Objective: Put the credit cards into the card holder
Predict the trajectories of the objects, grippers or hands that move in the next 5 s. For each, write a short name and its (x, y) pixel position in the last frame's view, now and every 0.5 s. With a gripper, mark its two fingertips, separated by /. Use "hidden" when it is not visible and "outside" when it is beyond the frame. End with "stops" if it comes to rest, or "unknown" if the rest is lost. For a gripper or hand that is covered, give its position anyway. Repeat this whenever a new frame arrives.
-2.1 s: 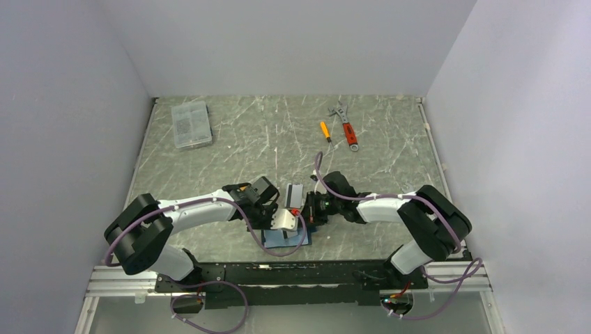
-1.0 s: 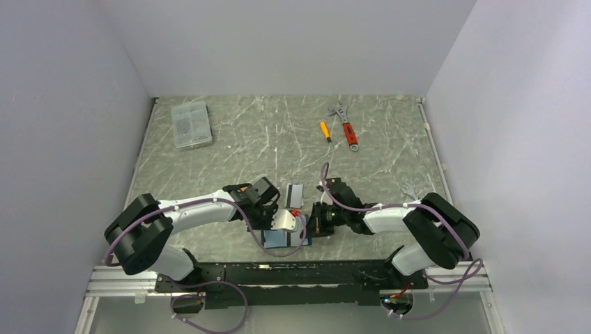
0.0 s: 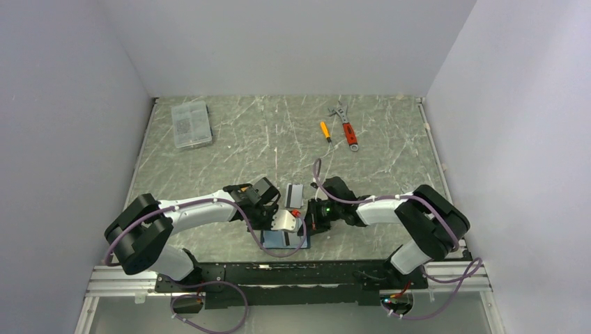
silver card with black stripe: (292, 234) (290, 234) (289, 233) (287, 233) (285, 235) (283, 237) (281, 238) stops
robot's left gripper: (264, 227)/(264, 227) (265, 227)/(265, 227) (265, 228)/(265, 228) (265, 229)/(265, 229) (267, 232)/(267, 232) (268, 232)/(268, 232) (268, 232)/(268, 232) (269, 210)/(264, 235) (253, 144)/(259, 170) (293, 160)/(304, 173) (304, 172)/(314, 178)
robot's right gripper: (298, 234)/(298, 234) (295, 234)/(295, 234) (292, 232)/(292, 232) (290, 232)/(290, 232) (289, 238)/(291, 238) (295, 236)/(295, 236) (286, 241)/(286, 241) (304, 206)/(309, 206) (326, 178)/(344, 183) (341, 179)/(357, 187) (326, 179)/(341, 187)

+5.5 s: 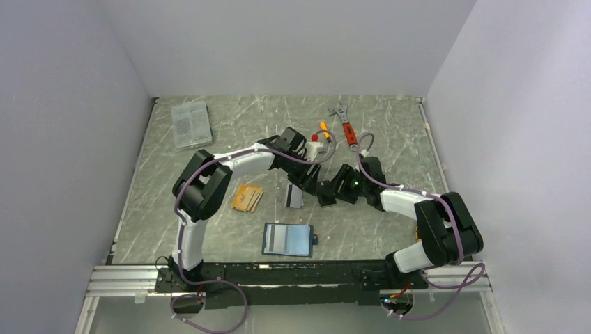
robot's left gripper: (308, 188)/(316, 194) (311, 181)/(316, 190) (313, 183)/(317, 192) (316, 183)/(320, 192) (318, 184)/(322, 193) (322, 184)/(325, 192) (322, 187)/(325, 198) (318, 188)/(321, 200) stops
robot's right gripper: (324, 189)/(334, 195) (327, 194)/(333, 198) (330, 188)/(336, 193) (329, 189)/(334, 193) (331, 191)/(334, 195) (334, 195)/(335, 196) (336, 198)/(336, 198) (336, 197)/(337, 198) (336, 197)/(341, 201) (336, 190)/(342, 195) (336, 188)/(338, 189)

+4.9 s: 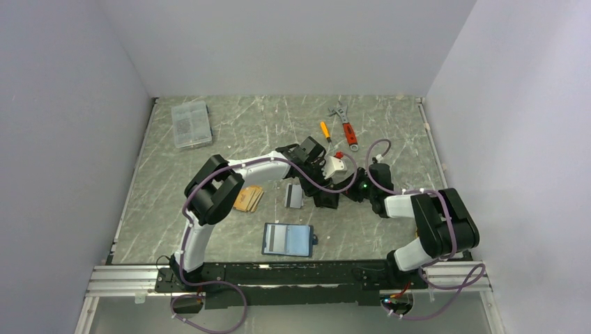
robot's left gripper: (315, 185)/(318, 195) (315, 185)/(318, 195) (314, 185)/(318, 197) (319, 175)/(321, 194) (320, 175)/(320, 195) (320, 176)/(320, 194) (318, 172)/(318, 192) (318, 159)/(318, 179) (320, 176)/(318, 186) (324, 180)/(324, 180) (322, 182)/(322, 182)
robot's right gripper: (336, 187)/(338, 189) (342, 193)/(342, 194) (341, 193)/(342, 193) (331, 185)/(332, 185) (325, 180)/(326, 180) (324, 180)/(325, 180) (323, 181)/(324, 182) (322, 180)/(322, 180) (322, 175)/(323, 175) (331, 175)/(332, 175) (331, 180)/(335, 180)

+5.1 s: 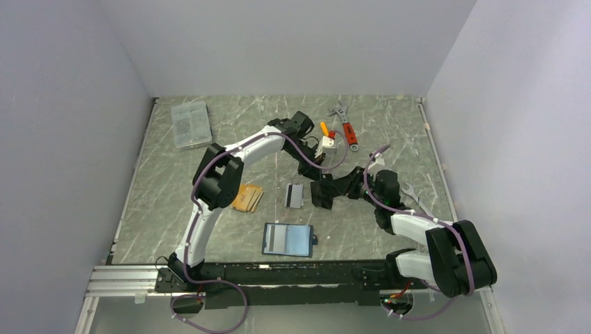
robot's left gripper: (322, 182)/(322, 182) (319, 176)/(319, 176) (315, 183)/(315, 183) (312, 188)/(312, 188) (311, 189)/(311, 189) (312, 188)/(312, 188) (315, 183)/(315, 183) (313, 184)/(313, 184) (313, 184)/(313, 184) (315, 184)/(315, 184) (319, 190)/(319, 190)
robot's right gripper: (332, 182)/(335, 182) (332, 188)/(334, 188) (342, 167)/(350, 166) (327, 185)/(335, 183) (324, 189)/(329, 187) (330, 185)/(338, 183) (329, 191)/(336, 189) (328, 192)/(335, 190) (326, 193)/(332, 192) (320, 194)/(324, 194) (325, 196)/(325, 196)

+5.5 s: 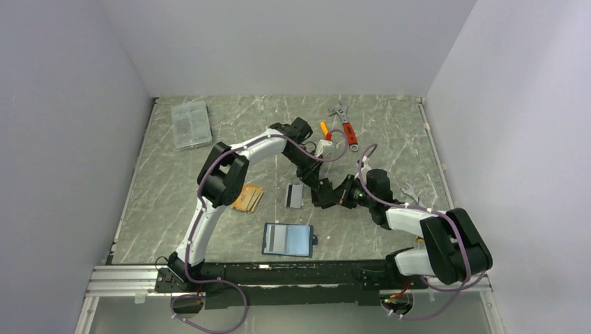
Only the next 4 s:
black card with chip: (326, 191) (323, 182) (321, 174) (319, 165) (311, 165) (304, 165) (300, 165) (297, 166) (294, 166)
robot's left gripper: (319, 189)/(319, 190) (314, 180)/(317, 189) (301, 167)/(303, 178) (277, 149)/(286, 167) (268, 154)/(281, 170) (279, 173)/(288, 178) (286, 166)/(289, 167) stops
robot's right gripper: (325, 196)/(325, 196) (325, 195)/(325, 195) (322, 191)/(322, 191) (319, 174)/(319, 174) (315, 173)/(316, 173) (305, 173)/(305, 173) (296, 171)/(296, 171) (291, 171)/(292, 171) (296, 166)/(296, 166)

